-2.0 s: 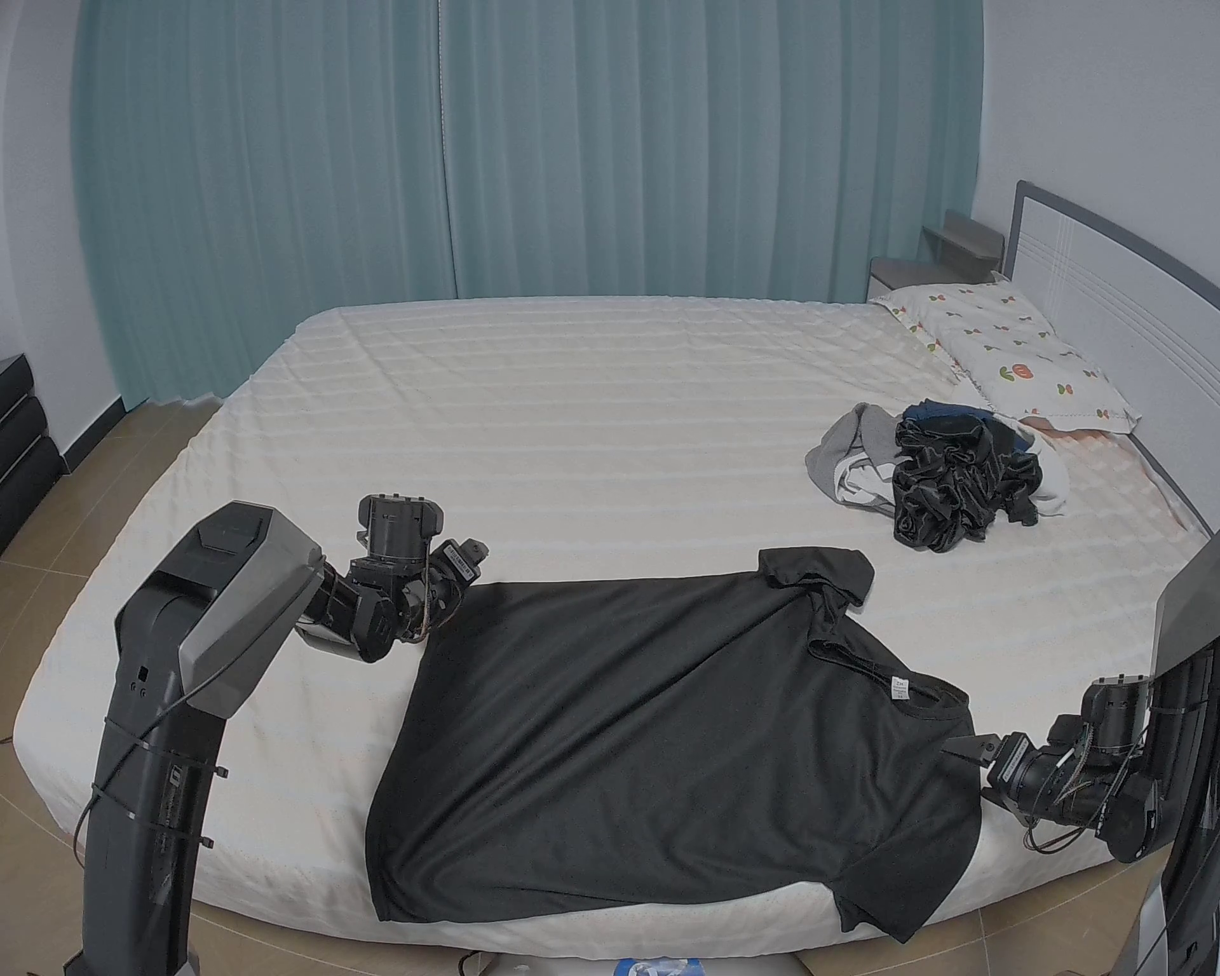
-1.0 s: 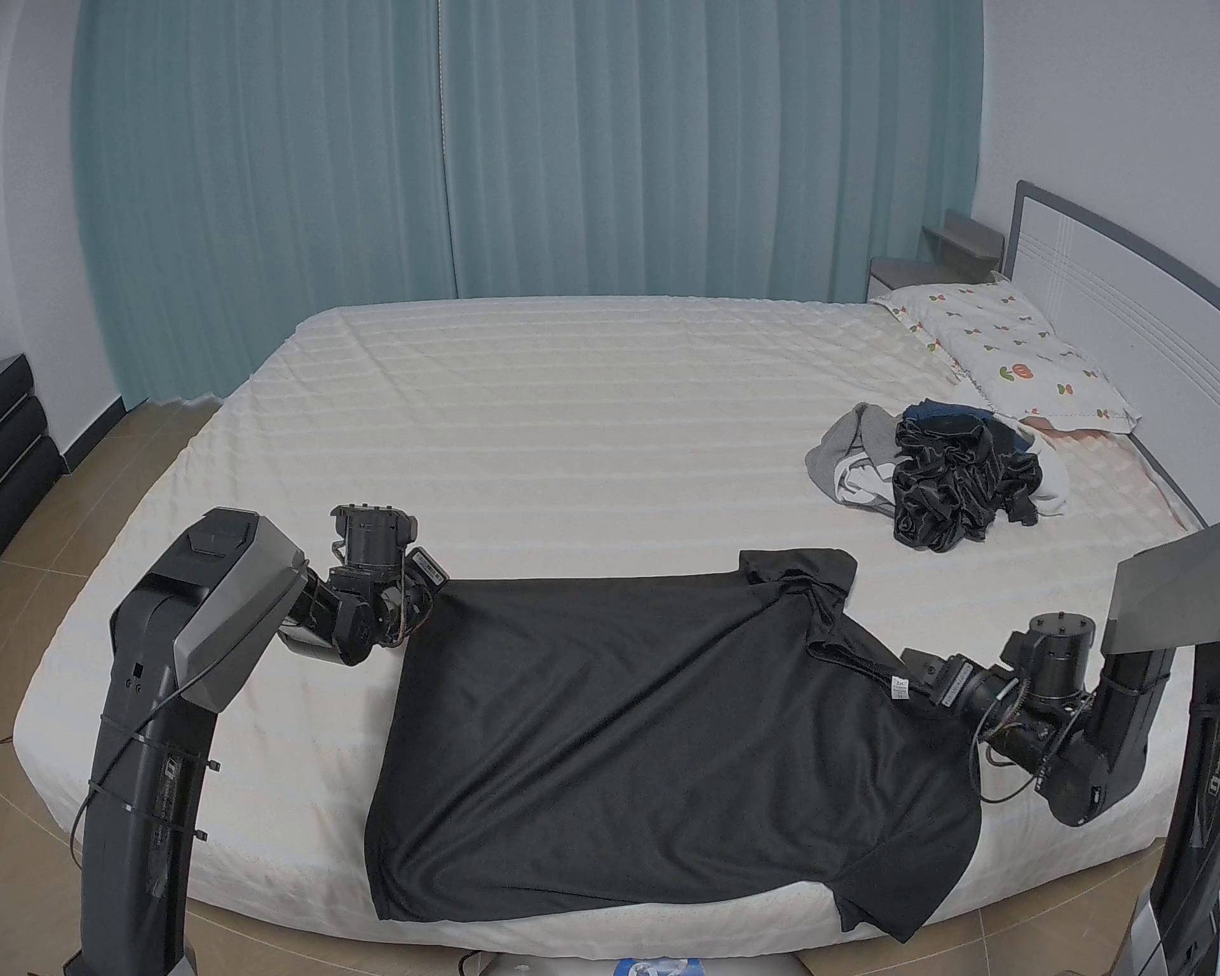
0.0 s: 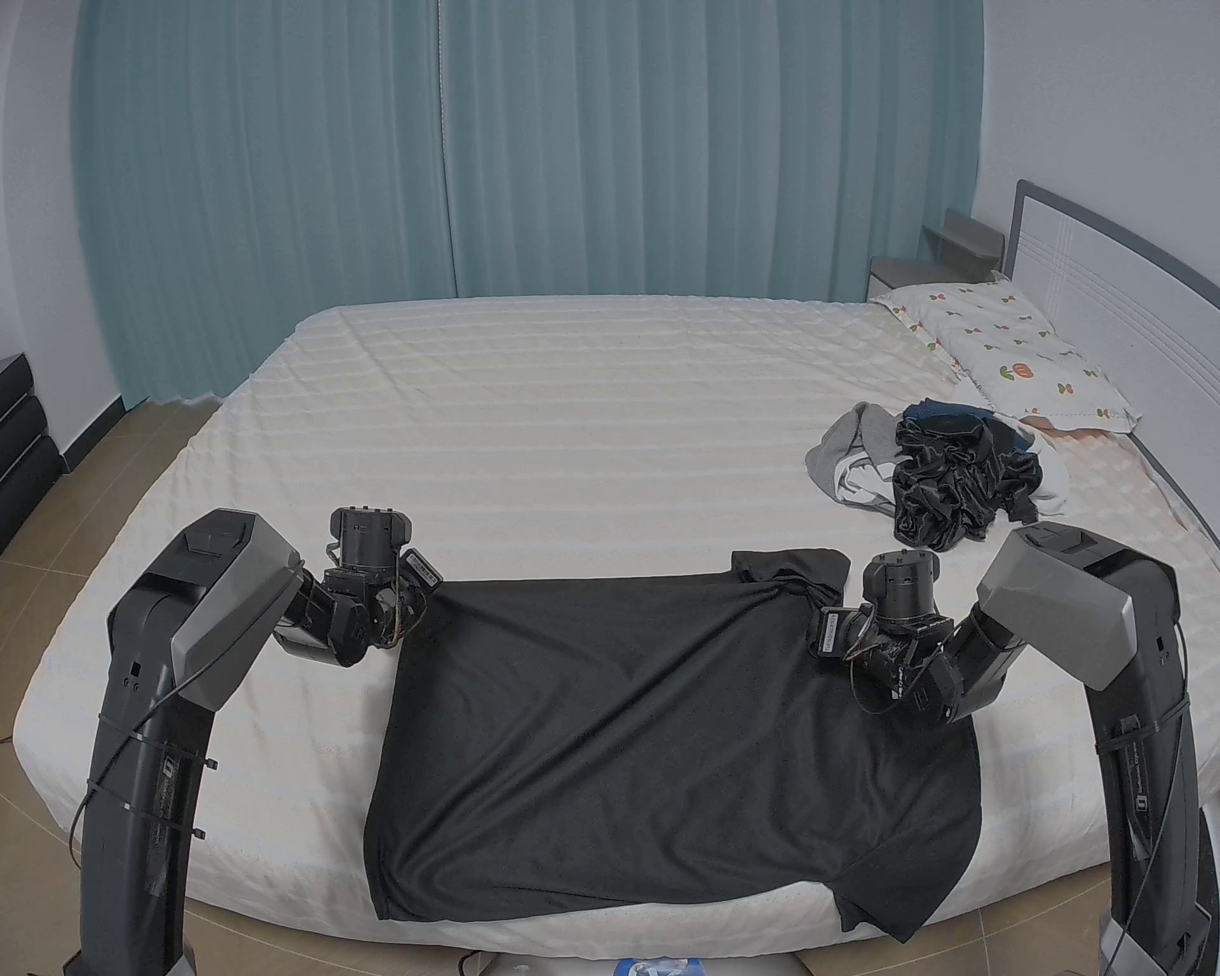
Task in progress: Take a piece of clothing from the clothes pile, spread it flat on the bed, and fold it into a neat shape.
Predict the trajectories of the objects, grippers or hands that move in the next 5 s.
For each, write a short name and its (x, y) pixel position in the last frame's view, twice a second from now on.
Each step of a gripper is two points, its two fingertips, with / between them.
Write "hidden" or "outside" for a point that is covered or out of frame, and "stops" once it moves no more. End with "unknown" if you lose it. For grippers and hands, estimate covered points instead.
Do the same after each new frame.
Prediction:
robot's left gripper: (413, 586)/(416, 583) (414, 585)/(416, 582) (415, 580)/(418, 577) (416, 581)/(418, 578) (416, 582)/(418, 579) (416, 582)/(418, 579) (416, 581)/(419, 578) (417, 582)/(420, 579) (393, 605)/(441, 556) stops
robot's right gripper: (840, 605)/(854, 606) (891, 545)/(895, 546) (866, 542)/(918, 552) (898, 554)/(953, 573) (901, 555)/(951, 581) (896, 568)/(940, 590) (925, 575)/(928, 577) (932, 578)/(940, 582) (890, 519)/(941, 551) (803, 496)/(859, 541) (785, 502)/(835, 554)

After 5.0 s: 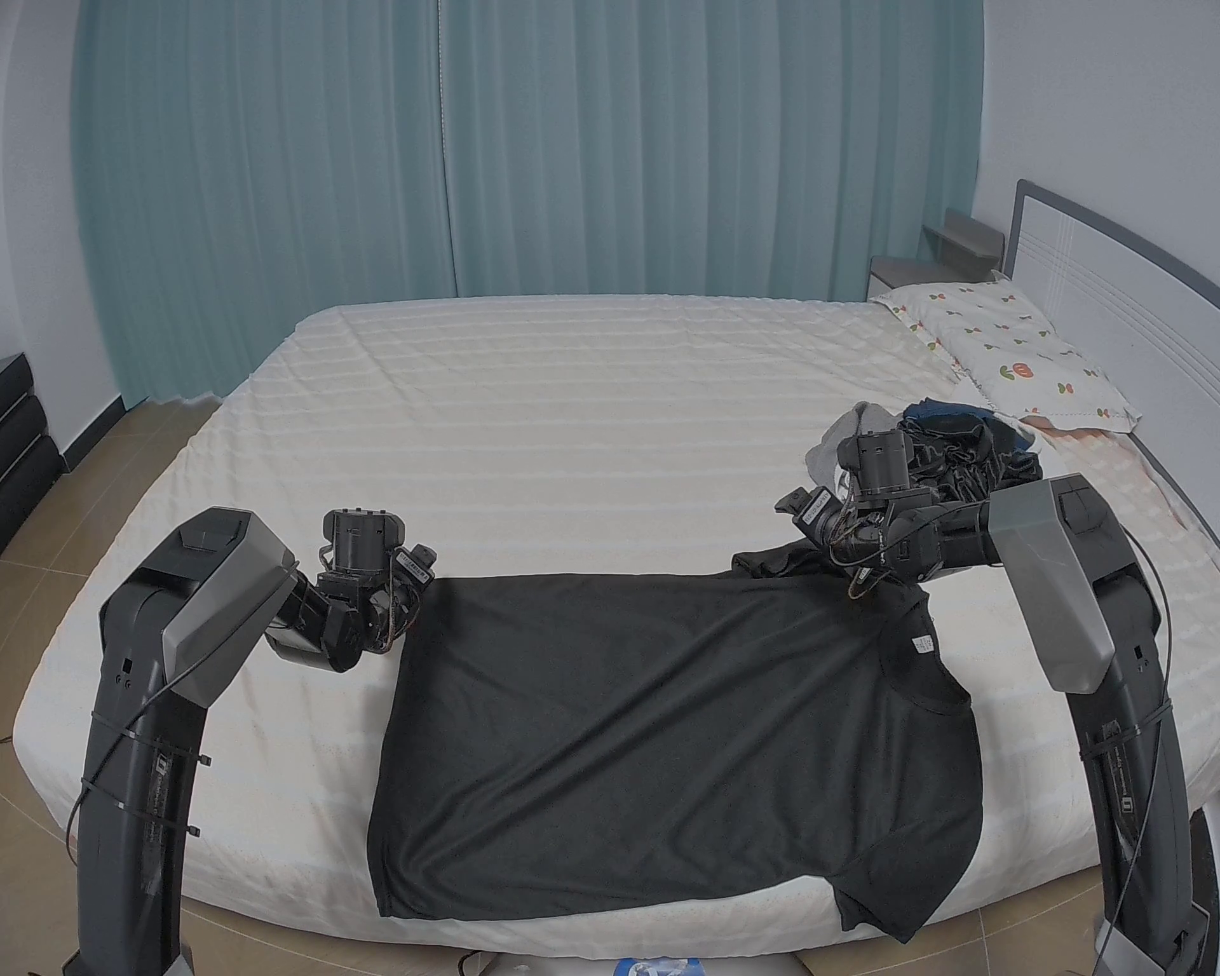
robot's left gripper: (388, 611)/(432, 556) (389, 611)/(433, 556) (389, 611)/(433, 556) (388, 611)/(432, 556) (388, 611)/(433, 556) (388, 611)/(433, 556) (389, 612)/(433, 557) (391, 609)/(435, 554) (397, 599)/(443, 546) (431, 583)/(437, 578) (412, 561)/(414, 558)
robot's right gripper: (785, 502)/(835, 554) (799, 520)/(820, 542) (823, 466)/(825, 468) (793, 455)/(842, 492) (816, 478)/(869, 509) (820, 508)/(876, 533) (869, 519)/(872, 520) (882, 521)/(885, 523) (856, 508)/(909, 537) (853, 509)/(906, 539) (868, 519)/(892, 533)

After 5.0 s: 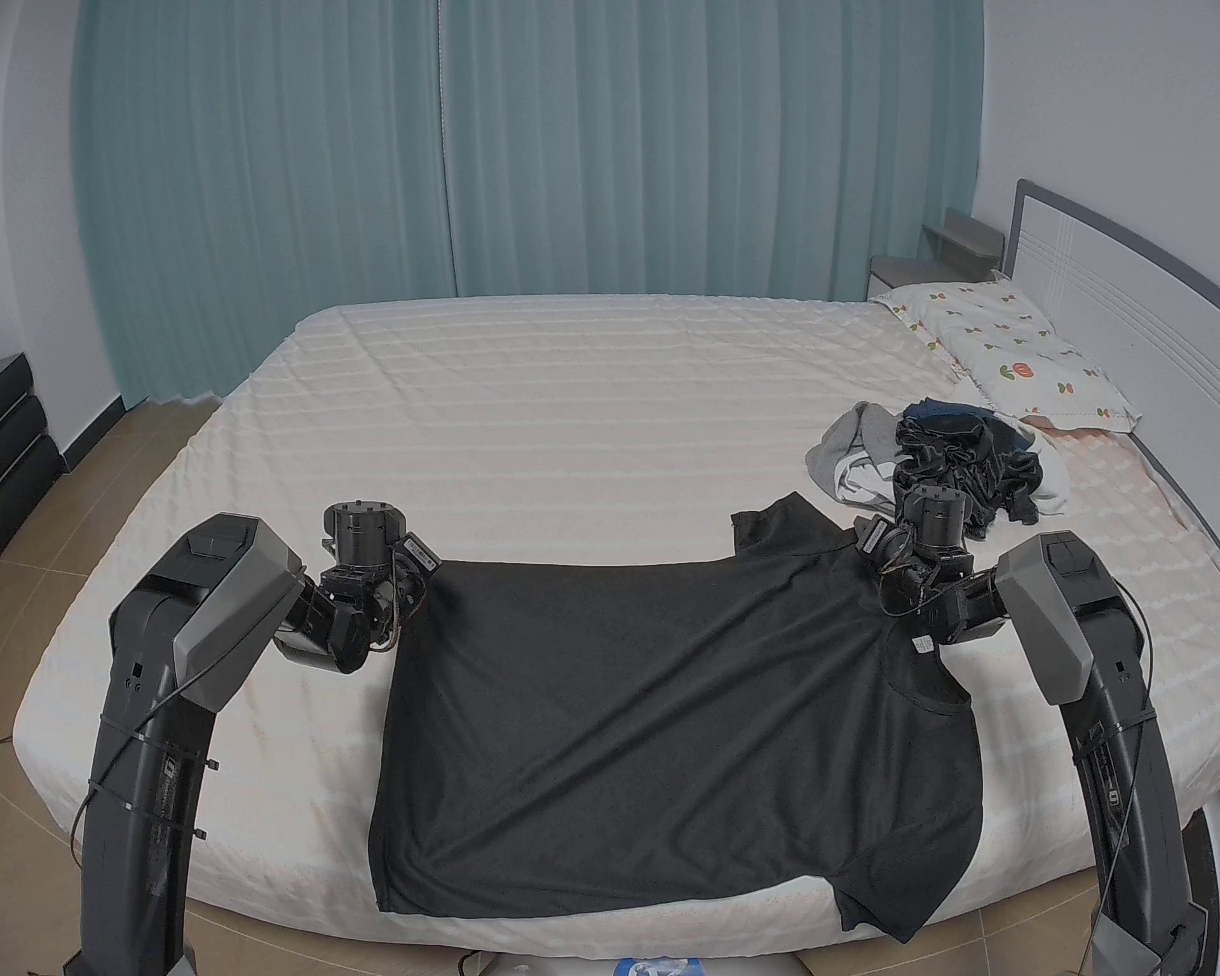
black T-shirt: (679, 722) (677, 719) (677, 719) (677, 719) (677, 716) (677, 713) (677, 711) (679, 715) (679, 713) (679, 709) (679, 669)
robot's left gripper: (412, 561)/(414, 558) (400, 548)/(403, 545) (400, 551)/(403, 548) (402, 553)/(404, 550) (401, 550)/(403, 547) (397, 528)/(399, 525) (403, 541)/(406, 538) (379, 570)/(425, 521) (355, 564)/(403, 511) (346, 637)/(398, 581) (362, 773)/(421, 718)
robot's right gripper: (868, 519)/(892, 533) (885, 501)/(888, 503) (861, 508)/(891, 528) (834, 517)/(886, 549) (866, 508)/(869, 510) (882, 498)/(885, 500) (883, 506)/(887, 508) (870, 485)/(921, 519) (904, 526)/(957, 563) (941, 610)/(991, 650) (955, 703)/(996, 748)

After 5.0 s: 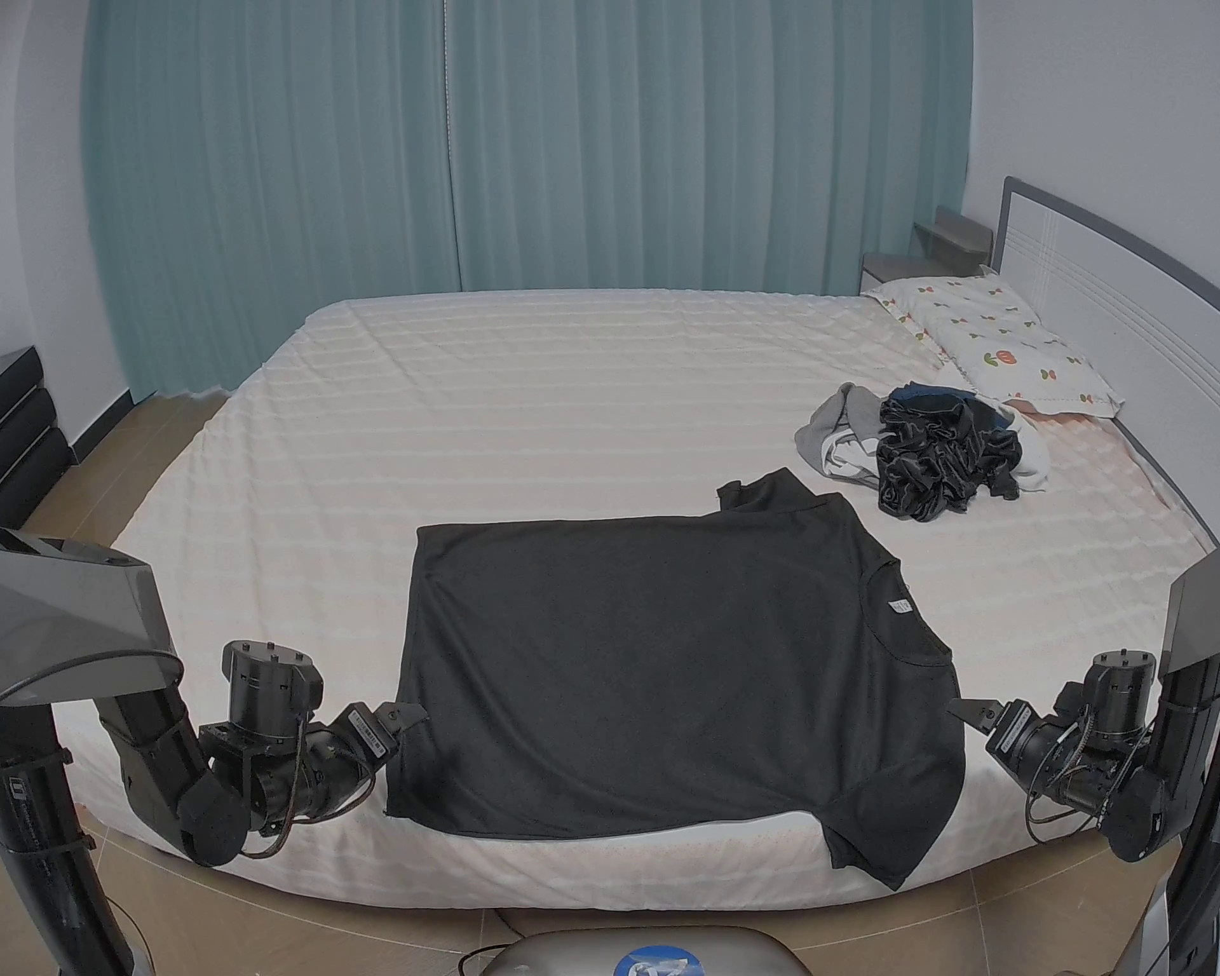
robot's left gripper: (362, 773)/(421, 718) (378, 803)/(442, 754) (390, 805)/(447, 768) (387, 801)/(391, 798) (373, 785)/(377, 782) (367, 774)/(371, 771) (373, 769)/(377, 766) stops
robot's right gripper: (955, 703)/(996, 748) (947, 720)/(990, 765) (946, 723)/(989, 768) (944, 730)/(988, 773) (931, 744)/(978, 776) (941, 725)/(955, 735) (949, 679)/(951, 681) (936, 663)/(974, 692) (920, 738)/(958, 759) (914, 739)/(941, 752) (949, 758)/(951, 759)

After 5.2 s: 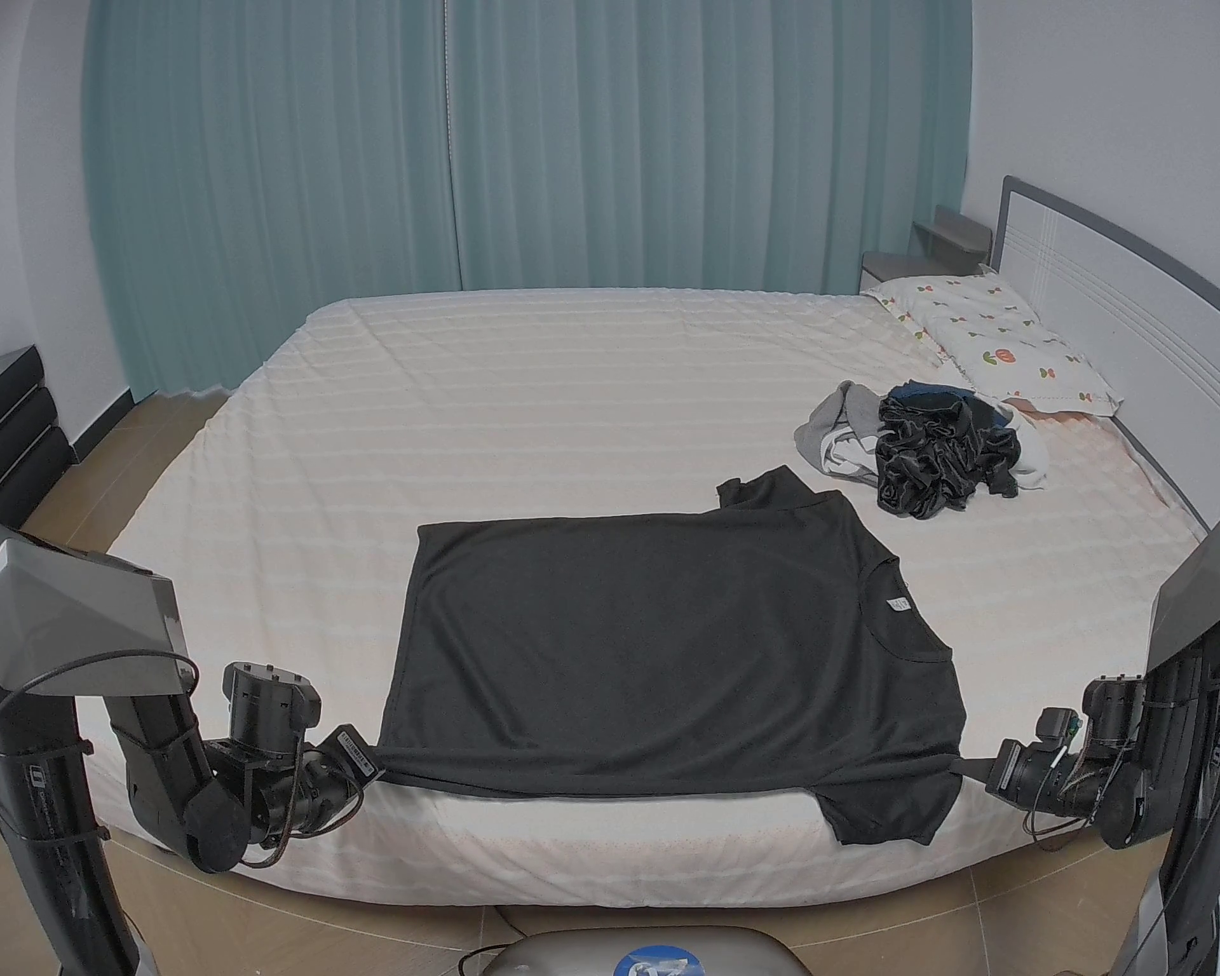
black T-shirt: (679, 654) (680, 660) (682, 667) (686, 684) (686, 696) (682, 712) (683, 708) (686, 689) (685, 673) (683, 666) (680, 663)
robot's left gripper: (368, 765)/(372, 762) (348, 770)/(352, 767) (355, 792)/(360, 790) (356, 827)/(362, 825) (351, 849)/(356, 848) (344, 871)/(349, 871) (340, 856)/(346, 856) (351, 783)/(356, 782) (340, 742)/(345, 740) (353, 713)/(358, 711) (368, 697)/(372, 695)
robot's right gripper: (959, 761)/(961, 762) (978, 768)/(980, 769) (989, 803)/(991, 804) (1006, 810)/(1009, 810) (1009, 822)/(1011, 822) (1011, 839)/(1014, 839) (1017, 801)/(1020, 801) (1014, 758)/(1017, 759) (1013, 716)/(1015, 716) (1001, 695)/(1003, 696) (977, 677)/(979, 678)

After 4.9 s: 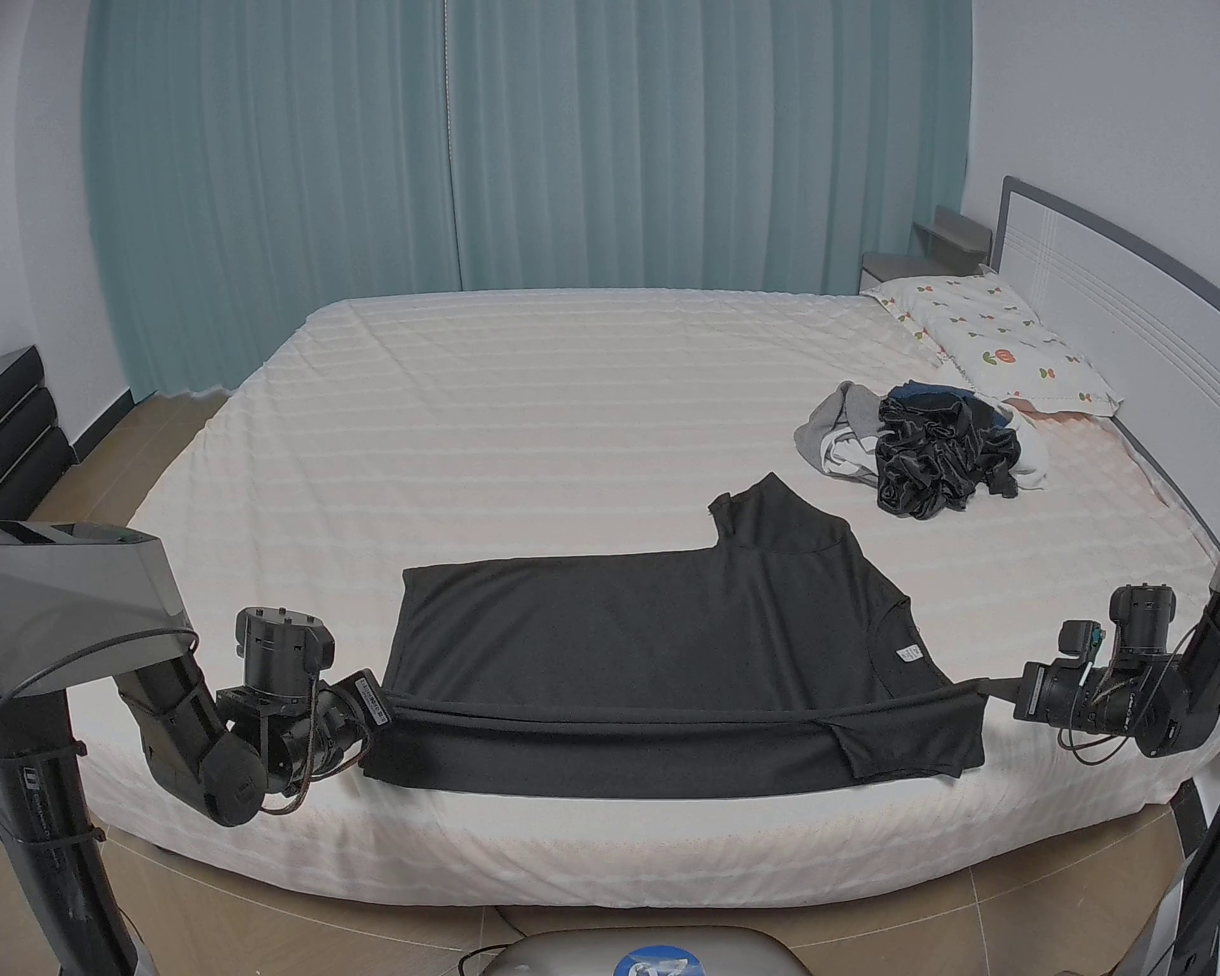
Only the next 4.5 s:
robot's left gripper: (367, 698)/(372, 695) (377, 693)/(381, 691) (381, 689)/(385, 686) (353, 706)/(412, 658) (343, 695)/(400, 641) (396, 718)/(450, 652) (424, 713)/(478, 649) (416, 694)/(465, 628) (406, 668)/(447, 597) (379, 651)/(411, 577)
robot's right gripper: (981, 679)/(983, 679) (956, 662)/(958, 663) (948, 651)/(950, 652) (923, 632)/(963, 656) (942, 635)/(976, 685) (943, 644)/(968, 707) (940, 660)/(964, 720) (937, 669)/(962, 728) stops

